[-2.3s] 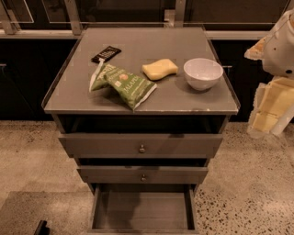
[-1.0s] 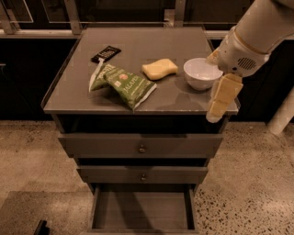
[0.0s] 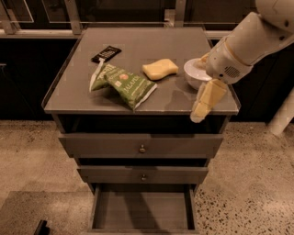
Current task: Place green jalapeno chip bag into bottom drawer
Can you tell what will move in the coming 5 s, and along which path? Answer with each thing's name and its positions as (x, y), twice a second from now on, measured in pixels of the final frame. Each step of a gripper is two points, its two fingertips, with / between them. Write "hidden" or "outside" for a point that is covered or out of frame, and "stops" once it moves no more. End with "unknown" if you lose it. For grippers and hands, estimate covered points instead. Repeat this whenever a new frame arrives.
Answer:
green jalapeno chip bag: (123, 84) (123, 84) (123, 84) (122, 84) (123, 90) (121, 90) (120, 90) (119, 96) (112, 101) (119, 113) (126, 125)
robot gripper: (195, 120)/(194, 65) (162, 111)/(157, 62) (137, 108)/(128, 64) (122, 107)/(112, 70) (119, 102)/(112, 78) (117, 98)/(114, 83) (116, 96)/(113, 84) (113, 103)/(112, 90) (102, 109)/(104, 94) (111, 121)/(114, 103) (120, 133)/(124, 112)

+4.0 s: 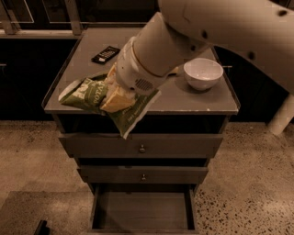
green jalapeno chip bag: (112, 101) (119, 113) (126, 125) (141, 142) (173, 171) (175, 173) (183, 181) (185, 189) (183, 195) (184, 196) (185, 197)
robot gripper: (102, 109)/(104, 94) (111, 121)/(114, 103) (120, 133)/(124, 112) (136, 150)/(142, 128) (168, 177)/(176, 159) (170, 180)/(179, 163) (177, 187)/(187, 173) (180, 193)/(192, 183) (179, 199)/(191, 190) (179, 198)/(190, 190) (179, 197)/(188, 190)

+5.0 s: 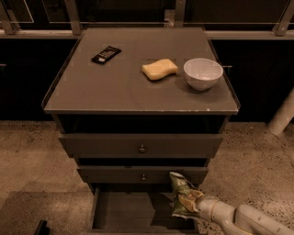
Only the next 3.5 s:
green jalapeno chip bag: (185, 197) (181, 202) (177, 207) (175, 210) stops
robot gripper: (179, 197)/(188, 190) (175, 201)/(184, 195) (171, 205)/(180, 199) (169, 208)/(177, 202) (168, 208)/(178, 202) (166, 210)/(179, 201) (161, 215)/(188, 201) (164, 218)/(191, 204)

